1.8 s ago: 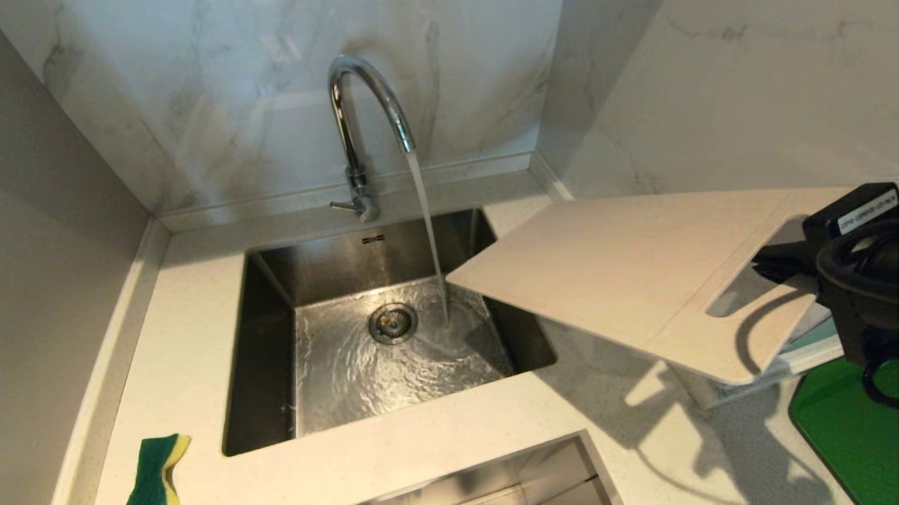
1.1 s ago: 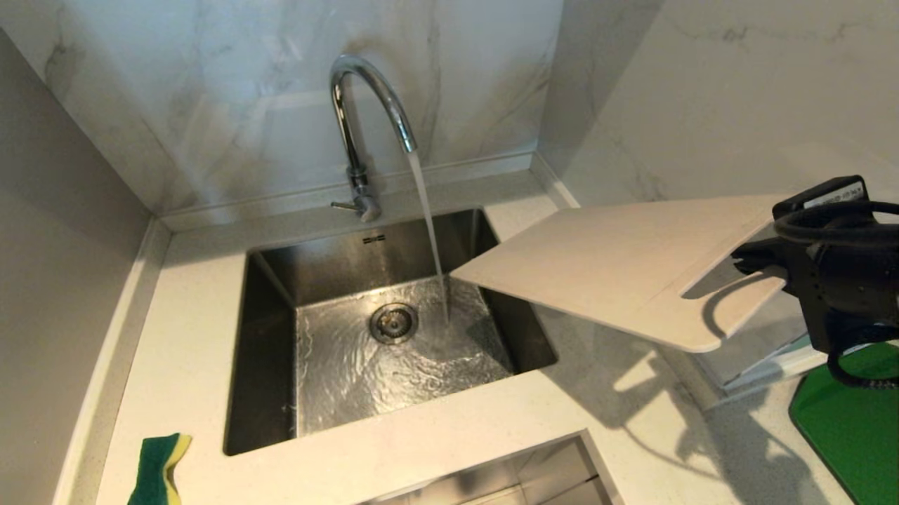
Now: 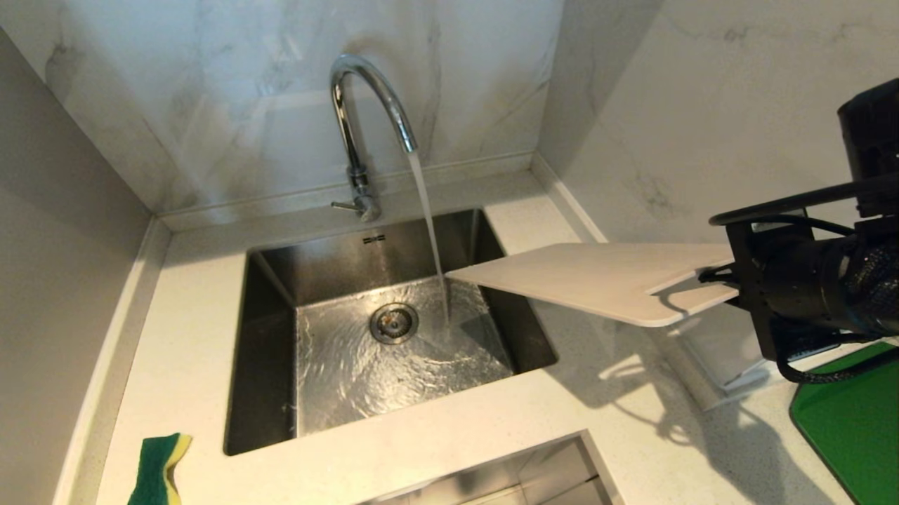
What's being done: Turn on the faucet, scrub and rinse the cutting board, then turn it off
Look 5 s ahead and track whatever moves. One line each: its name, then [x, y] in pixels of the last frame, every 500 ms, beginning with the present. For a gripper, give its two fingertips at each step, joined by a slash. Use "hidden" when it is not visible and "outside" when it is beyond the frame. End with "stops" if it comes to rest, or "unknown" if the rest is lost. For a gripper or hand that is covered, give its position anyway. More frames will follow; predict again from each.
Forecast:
beige cutting board: [611, 275] [607, 281] [605, 291] [604, 301] [603, 311] [601, 312] [598, 314] [597, 313] [595, 308] [594, 303] [589, 299]
robot's right gripper: [725, 278]/[727, 286] [724, 282]/[726, 290] [727, 301]/[730, 309] [736, 332]/[740, 343] [746, 339]/[750, 350] [757, 340]/[761, 351] [753, 350]/[758, 362] [749, 369]/[755, 384] [734, 370]/[738, 385] [731, 363]/[735, 378] [718, 356]/[722, 370]

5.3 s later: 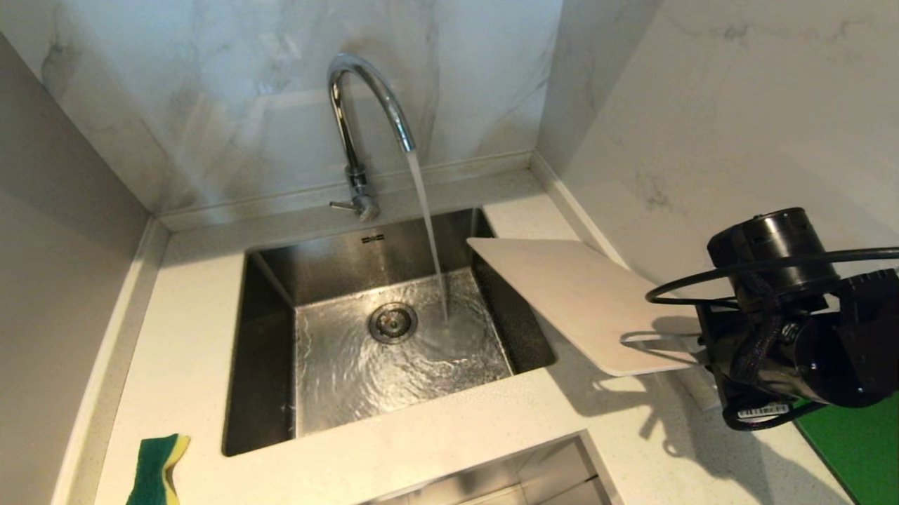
beige cutting board: [586, 297] [587, 309] [586, 331] [579, 342] [572, 348] [566, 349] [566, 352] [569, 358] stops
robot's right gripper: [715, 351]/[719, 366] [711, 356]/[715, 371] [702, 390]/[708, 405] [682, 418]/[689, 436] [668, 420]/[675, 438] [654, 428]/[662, 446] [648, 434]/[656, 452] [648, 446]/[657, 464] [644, 448]/[652, 466] stops

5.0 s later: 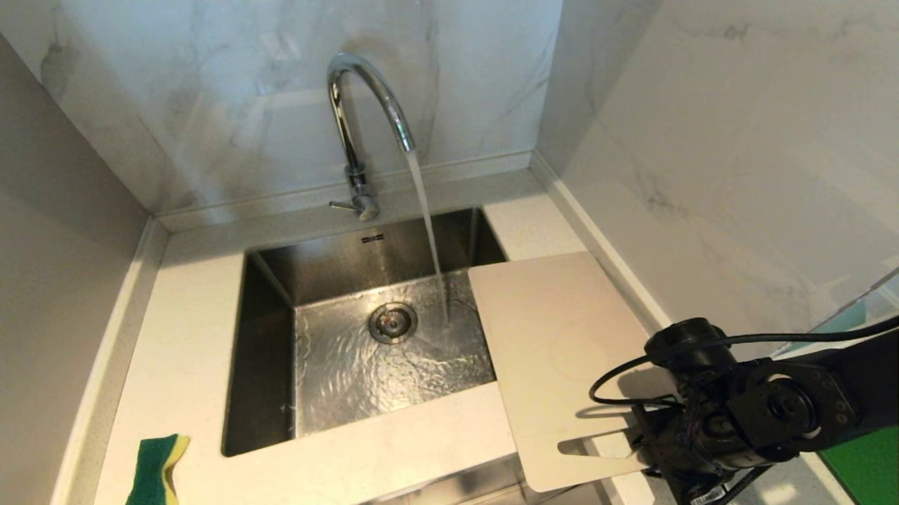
robot's right gripper: [646, 454]/[654, 472] [647, 454]/[656, 473] [641, 431]/[671, 490] [661, 390]/[703, 463] [732, 400]/[746, 413] [811, 316]/[812, 317] outside outside outside outside outside

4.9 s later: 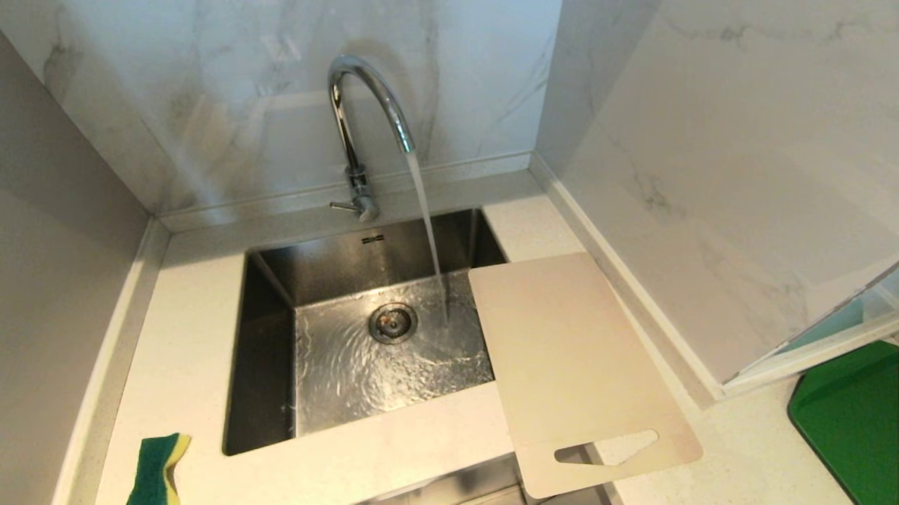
robot's left gripper: outside outside outside outside outside outside outside outside outside [16, 434]/[18, 435] [70, 320]/[71, 321]

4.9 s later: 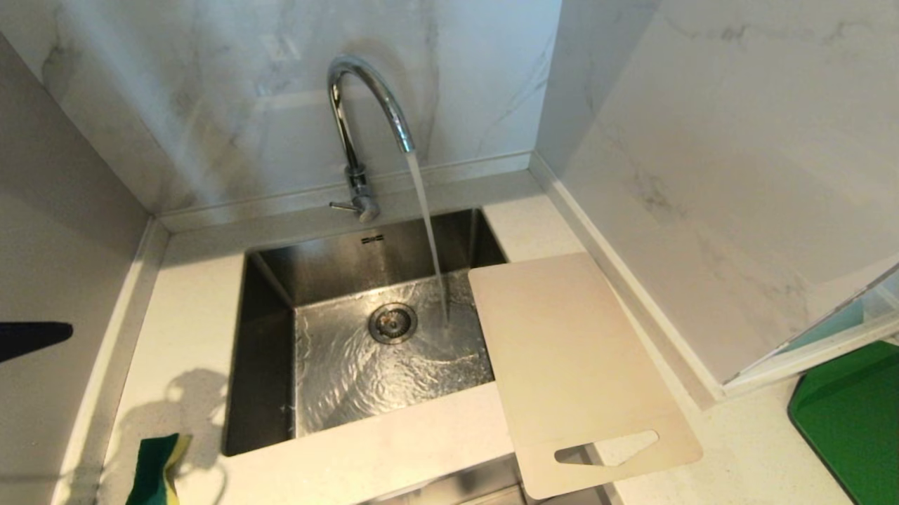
robot's left gripper: [62, 337]/[63, 338] [163, 281]/[164, 281] [266, 248]/[267, 248] [319, 228]/[320, 228] [339, 227]/[340, 227] [349, 225]/[350, 226] [344, 227]/[345, 228] [346, 216]/[347, 217] [345, 205]/[346, 205] [344, 209]/[345, 209] [334, 209]/[335, 210]

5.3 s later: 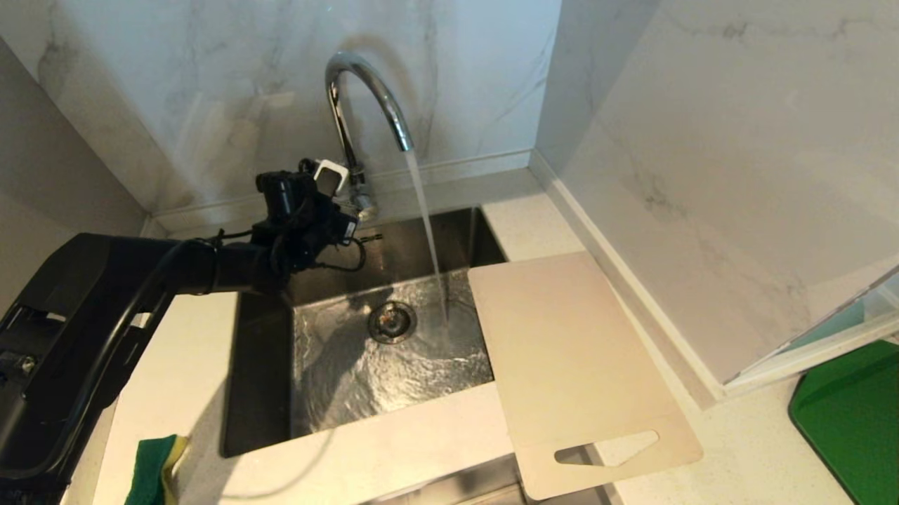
robot's left gripper: [332, 206]/[333, 206] [325, 213]/[326, 213] [330, 240]/[331, 240] [352, 232]/[353, 232] [373, 221]/[374, 221] [375, 207]/[376, 206] [367, 203]/[368, 203] [362, 208]/[363, 208] [352, 207]/[352, 207] [343, 206]/[344, 206] [326, 208]/[327, 208]

